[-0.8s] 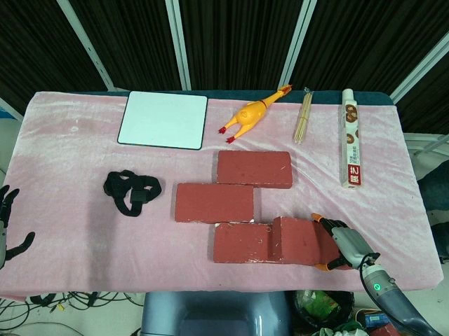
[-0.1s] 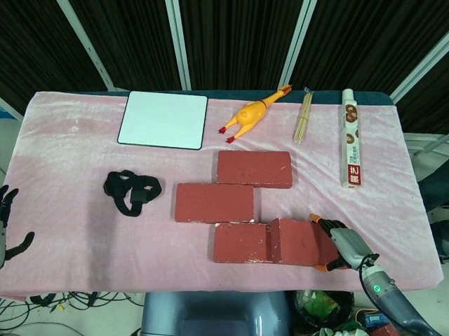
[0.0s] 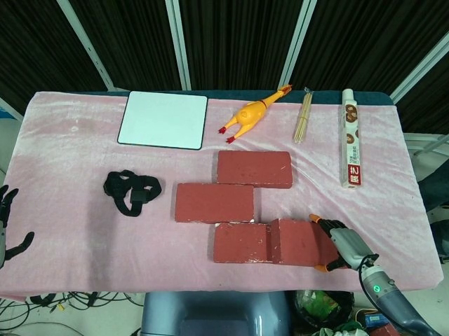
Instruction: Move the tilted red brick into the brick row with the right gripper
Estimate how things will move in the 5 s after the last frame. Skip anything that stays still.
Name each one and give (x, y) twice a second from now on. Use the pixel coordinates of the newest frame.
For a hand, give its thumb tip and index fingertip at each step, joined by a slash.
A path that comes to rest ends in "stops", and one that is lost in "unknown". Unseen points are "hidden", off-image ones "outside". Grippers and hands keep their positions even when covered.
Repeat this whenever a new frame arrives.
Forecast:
red brick: (309, 244) (311, 240) (320, 226) (316, 210) (303, 202) (298, 200) (295, 201) (292, 202) stops
right robot hand: (315, 267)/(310, 215) (316, 264)/(311, 212) (324, 249)/(316, 199) (318, 230)/(309, 182) (302, 221)/(294, 175) (298, 219)/(290, 174) (295, 220)/(288, 174) (293, 222)/(285, 176) (291, 223)/(282, 179) (304, 210)/(296, 162) (345, 223)/(340, 176)

